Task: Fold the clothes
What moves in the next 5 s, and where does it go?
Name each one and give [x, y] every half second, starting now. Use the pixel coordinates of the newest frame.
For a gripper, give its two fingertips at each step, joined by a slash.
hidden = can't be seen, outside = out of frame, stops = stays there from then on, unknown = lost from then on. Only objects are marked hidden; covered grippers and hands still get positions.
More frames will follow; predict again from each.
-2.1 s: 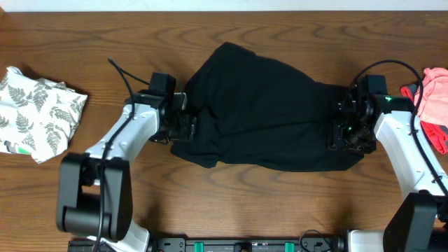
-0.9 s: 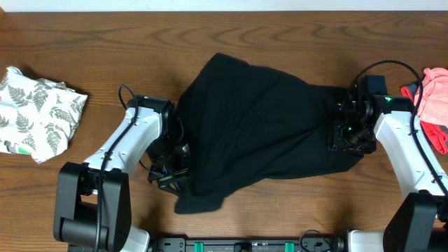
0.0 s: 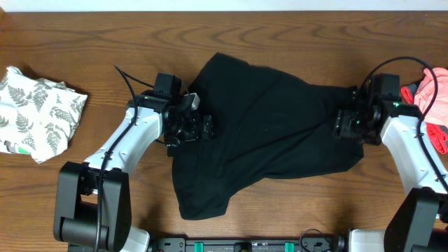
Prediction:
black T-shirt: [253, 130] [253, 130] [253, 130] [254, 129] [259, 133] [262, 139] [262, 139] [262, 138] [266, 131] [272, 119] [272, 119]
robot's left gripper: [195, 130]/[222, 129] [195, 130]/[222, 129] [195, 130]/[222, 129] [195, 130]/[222, 129] [195, 130]/[222, 129] [195, 128]/[222, 127] [209, 85]/[228, 89] [224, 83]/[242, 88] [220, 86]/[239, 91] [219, 71]/[241, 78] [219, 88]/[229, 90]
robot's right gripper: [336, 127]/[360, 133] [327, 146]/[346, 151] [336, 149]/[336, 149] [342, 157]/[342, 157] [361, 172]/[361, 172] [354, 170]/[368, 176] [362, 115]/[362, 115] [347, 127]/[347, 127] [345, 94]/[345, 94] [336, 74]/[345, 77] [362, 76]/[369, 78]

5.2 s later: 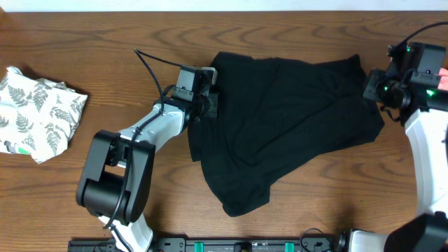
black T-shirt: [272, 119] [272, 118] [267, 113] [266, 113] [266, 113] [266, 112] [258, 107] [253, 104] stops
robot's left gripper: [222, 94]/[223, 95] [223, 85]/[224, 85] [183, 50]/[184, 50] [204, 80]/[205, 80] [211, 86]/[212, 86] [218, 102]/[219, 102] [199, 79]/[199, 79] [182, 78]/[188, 78] [180, 99]/[201, 99] [210, 124]/[231, 128] [206, 134]/[227, 137]
robot's right gripper: [369, 82]/[373, 83] [366, 98]/[371, 100] [364, 106]/[370, 109] [364, 107]/[371, 110] [363, 109]/[370, 112] [363, 111]/[370, 113] [363, 111]/[370, 114] [363, 111]/[370, 114] [354, 111]/[364, 115] [339, 120]/[346, 123] [341, 121]/[341, 121]

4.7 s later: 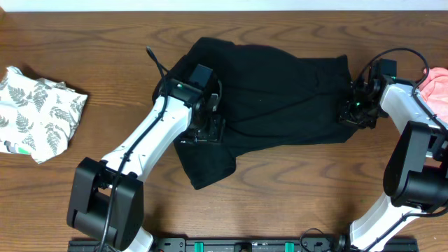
robot's left gripper: [207, 132]/[228, 135] [206, 134]/[227, 137] [206, 134]/[227, 137] [206, 134]/[227, 137] [206, 134]/[227, 137] [206, 134]/[227, 137] [200, 151]/[222, 153] [201, 162]/[223, 163] [193, 142]/[218, 145] [175, 146]/[200, 146] [177, 138]/[202, 139]
robot's right gripper: [338, 119]/[345, 122] [337, 120]/[344, 122] [347, 113]/[356, 116] [344, 118]/[354, 122] [344, 118]/[348, 120] [347, 119]/[347, 119] [357, 116]/[357, 116] [360, 137]/[360, 137] stops

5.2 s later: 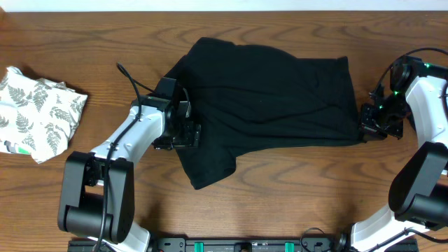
black T-shirt: [253, 105] [253, 105] [253, 105] [250, 105] [250, 109] [252, 115] [253, 119] stops
robot's left gripper: [180, 136]/[204, 137] [180, 139]/[205, 140] [193, 138]/[194, 138] [175, 123]/[175, 123] [175, 139]/[175, 139] [174, 149]/[178, 148] [172, 144]/[180, 142] [176, 54]/[182, 55] [203, 68]/[207, 69] [206, 71]/[210, 72] [205, 72]/[210, 73]
robot's right gripper: [362, 139]/[362, 139] [362, 139]/[362, 139] [362, 139]/[362, 139] [363, 140]/[363, 140] [363, 151]/[364, 152] [361, 156]/[371, 159] [362, 151]/[367, 153] [351, 88]/[353, 88] [340, 88]/[343, 89] [336, 90]/[342, 91] [339, 90]/[339, 90]

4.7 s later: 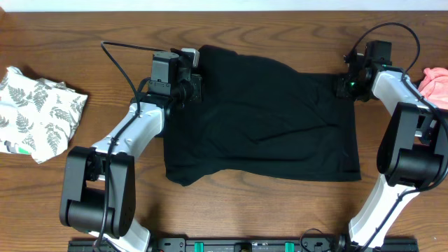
black T-shirt: [253, 119] [256, 117] [258, 114] [259, 112] [258, 112] [258, 112] [258, 112] [259, 112] [259, 108] [261, 101] [263, 97]
robot's left gripper: [205, 72]/[210, 73] [205, 72]/[210, 73] [205, 70]/[210, 71] [206, 70]/[210, 70] [188, 25]/[192, 25] [198, 54]/[201, 53] [190, 59]/[196, 57] [206, 61]/[208, 61] [196, 55]/[196, 55] [192, 49]/[193, 49] [187, 54]/[201, 52]
robot's right gripper: [335, 90]/[342, 91] [340, 85]/[340, 85] [344, 68]/[344, 68] [343, 71]/[343, 71] [343, 75]/[343, 75] [343, 76]/[343, 76] [343, 77]/[343, 77] [343, 77]/[343, 77] [346, 68]/[346, 68] [355, 39]/[357, 40] [338, 62]/[367, 71]

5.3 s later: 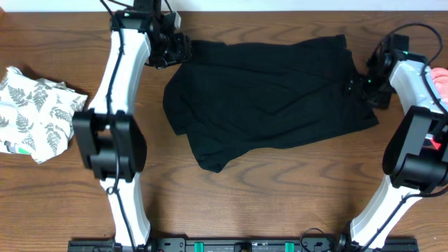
robot's left gripper: [183, 51]/[200, 48] [210, 99]/[227, 100] [215, 120]/[232, 122] [215, 120]/[232, 122] [215, 120]/[232, 122] [214, 121]/[232, 123] [207, 129]/[225, 131] [206, 123]/[224, 125] [200, 137]/[217, 138] [180, 132]/[197, 131] [180, 134]/[196, 132]
robot's right gripper: [347, 97]/[368, 105] [348, 119]/[369, 125] [349, 119]/[371, 125] [353, 109]/[375, 113] [348, 107]/[370, 109] [346, 116]/[362, 117] [354, 120]/[354, 120] [354, 120]/[354, 120] [353, 128]/[353, 128] [352, 146]/[352, 146] [350, 148]/[350, 148]

